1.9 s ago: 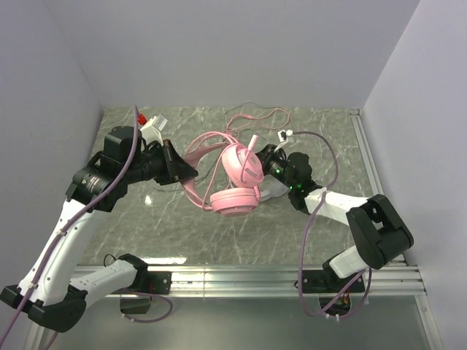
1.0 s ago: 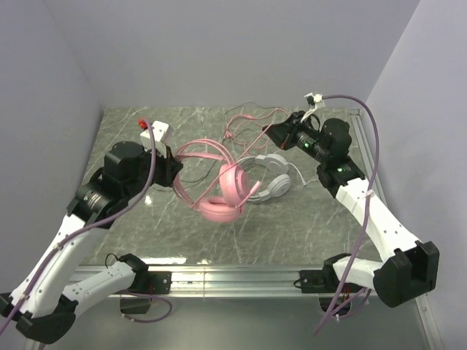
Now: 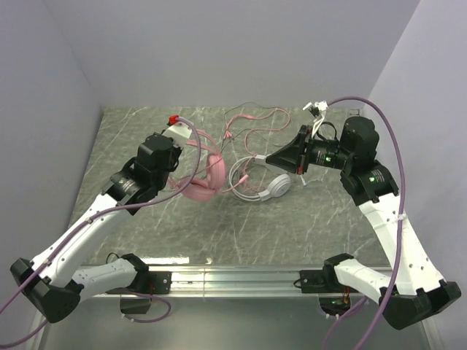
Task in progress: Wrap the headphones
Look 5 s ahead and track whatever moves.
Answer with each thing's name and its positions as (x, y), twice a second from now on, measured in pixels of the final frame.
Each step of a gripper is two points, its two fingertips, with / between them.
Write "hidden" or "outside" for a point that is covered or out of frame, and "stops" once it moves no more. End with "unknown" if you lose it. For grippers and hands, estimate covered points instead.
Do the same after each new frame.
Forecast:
pink headphones: (200, 168) (203, 162) (205, 151) (206, 149) (209, 149) (211, 149) (213, 148) (215, 147) (211, 153) (202, 167) (204, 166)
left gripper: (181, 149)/(178, 152) (179, 149)/(177, 153) (171, 146)/(171, 151) (170, 144)/(170, 149) (173, 144)/(173, 149) (175, 144)/(175, 149) (177, 143)/(176, 148) (178, 141)/(178, 146) (177, 146)/(176, 151) (171, 154)/(169, 159) (170, 153)/(169, 158)
right gripper: (266, 158)/(266, 161) (263, 175)/(264, 178) (262, 192)/(260, 198) (266, 189)/(253, 204) (263, 188)/(248, 207) (259, 187)/(243, 210) (249, 186)/(235, 209) (240, 186)/(227, 208) (240, 180)/(236, 188) (261, 161)/(259, 164) (269, 149)/(268, 152)

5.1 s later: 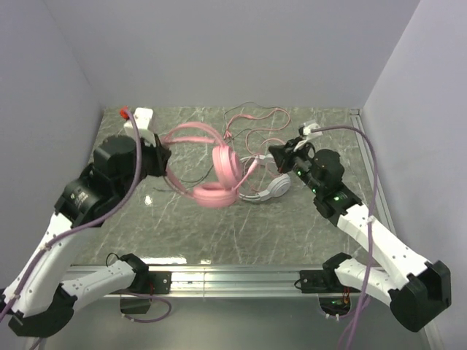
pink headphones: (205, 166) (220, 116) (201, 120) (209, 151) (218, 184) (215, 207) (218, 207) (234, 188) (240, 159) (244, 143) (247, 131)
left gripper: (171, 152)/(169, 157) (186, 123)/(184, 129) (172, 133)/(174, 137) (188, 150)/(187, 154) (203, 168)/(201, 171) (203, 180)/(199, 183) (197, 175)/(194, 179) (205, 166)/(202, 171) (207, 150)/(204, 155) (211, 141)/(209, 146) (215, 135)/(213, 139)
right gripper: (269, 147)/(269, 149) (231, 196)/(231, 199) (248, 184)/(248, 187) (250, 172)/(250, 175) (252, 161)/(253, 164) (260, 155)/(261, 158) (268, 158)/(269, 161) (269, 161)/(269, 164) (262, 175)/(262, 178) (247, 181)/(247, 184) (228, 181)/(229, 184)

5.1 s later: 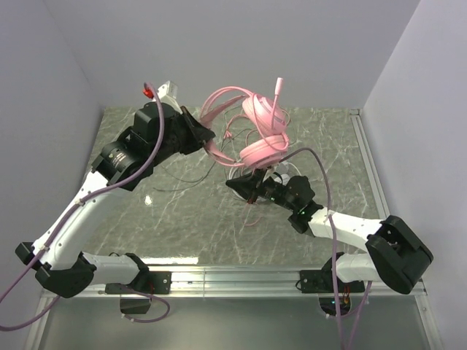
pink headphones: (247, 128) (226, 108) (210, 108) (211, 128) (224, 141) (228, 163) (219, 186) (223, 195) (231, 197) (237, 190) (241, 165)
left gripper: (215, 133)/(213, 138) (197, 120)/(195, 125) (184, 124)/(185, 128) (189, 131)/(191, 135) (200, 136)/(200, 141) (208, 148)/(206, 153) (199, 168)/(196, 171) (200, 172)/(197, 176) (206, 172)/(203, 176) (213, 167)/(210, 172) (213, 151)/(211, 155)
right gripper: (225, 182)/(226, 184) (219, 197)/(220, 200) (216, 204)/(217, 207) (222, 200)/(223, 203) (247, 162)/(248, 165) (268, 149)/(269, 152) (279, 136)/(280, 138) (273, 143)/(274, 146) (267, 150)/(267, 152) (261, 159)/(262, 162) (258, 168)/(258, 171)

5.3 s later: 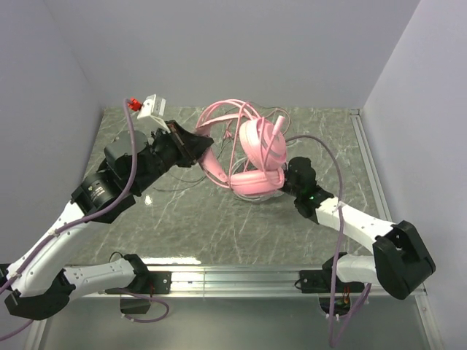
pink headphones: (243, 148) (226, 124) (218, 116) (216, 119) (219, 129) (221, 136) (218, 123) (222, 126) (231, 148) (240, 169) (241, 184)
left gripper: (214, 140)/(212, 144) (194, 132)/(193, 136) (185, 129)/(187, 134) (186, 130)/(188, 135) (194, 132)/(195, 136) (200, 132)/(201, 137) (197, 120)/(199, 125) (201, 123)/(202, 127) (209, 144)/(209, 148) (219, 161)/(217, 166) (216, 174)/(214, 178)
right gripper: (256, 175)/(256, 178) (226, 194)/(227, 197) (220, 209)/(220, 212) (219, 214)/(220, 217) (228, 202)/(229, 205) (235, 194)/(235, 197) (231, 206)/(231, 209) (241, 197)/(242, 200) (255, 171)/(256, 174) (264, 151)/(265, 154) (262, 149)/(262, 152)

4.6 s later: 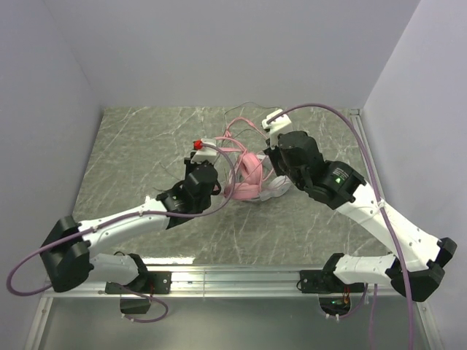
pink headphones: (239, 171) (242, 187) (230, 191) (230, 197) (232, 198) (235, 201) (236, 199) (239, 191) (243, 187) (246, 167) (243, 147)
left gripper: (217, 164)/(216, 168) (215, 177)/(213, 181) (200, 177)/(197, 181) (201, 176)/(198, 181) (203, 174)/(201, 179) (207, 174)/(205, 179) (208, 172)/(206, 177) (211, 165)/(208, 170) (215, 160)/(213, 165) (216, 149)/(214, 153) (212, 136)/(210, 141)
right gripper: (265, 150)/(266, 153) (261, 149)/(261, 152) (256, 151)/(257, 154) (258, 158)/(259, 161) (258, 157)/(259, 159) (255, 153)/(256, 156) (251, 152)/(251, 155) (246, 153)/(247, 156) (241, 157)/(242, 160) (234, 168)/(235, 171) (222, 184)/(223, 187)

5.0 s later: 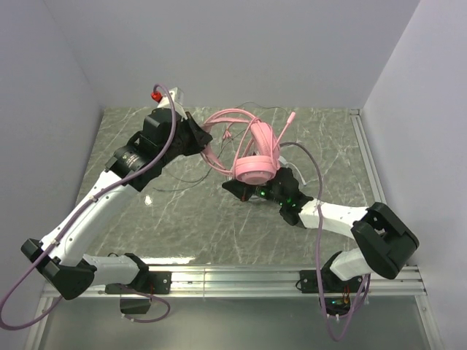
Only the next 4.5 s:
pink headphones: (243, 147) (240, 150) (235, 137) (229, 119) (226, 114) (224, 112) (223, 110) (225, 111) (222, 113) (218, 112)
left gripper: (212, 136)/(210, 141) (209, 139)/(207, 143) (203, 130)/(201, 135) (196, 119)/(194, 123) (193, 114)/(191, 119) (191, 112)/(189, 117) (191, 111)/(190, 115) (192, 112)/(193, 117) (190, 116)/(192, 121) (189, 120)/(191, 124)
right gripper: (222, 184)/(223, 187) (220, 189)/(221, 192) (218, 189)/(219, 192) (217, 190)/(218, 192) (224, 197)/(224, 200) (225, 204)/(226, 207) (227, 210)/(227, 213) (227, 214)/(227, 217) (226, 213)/(227, 216) (228, 199)/(228, 202)

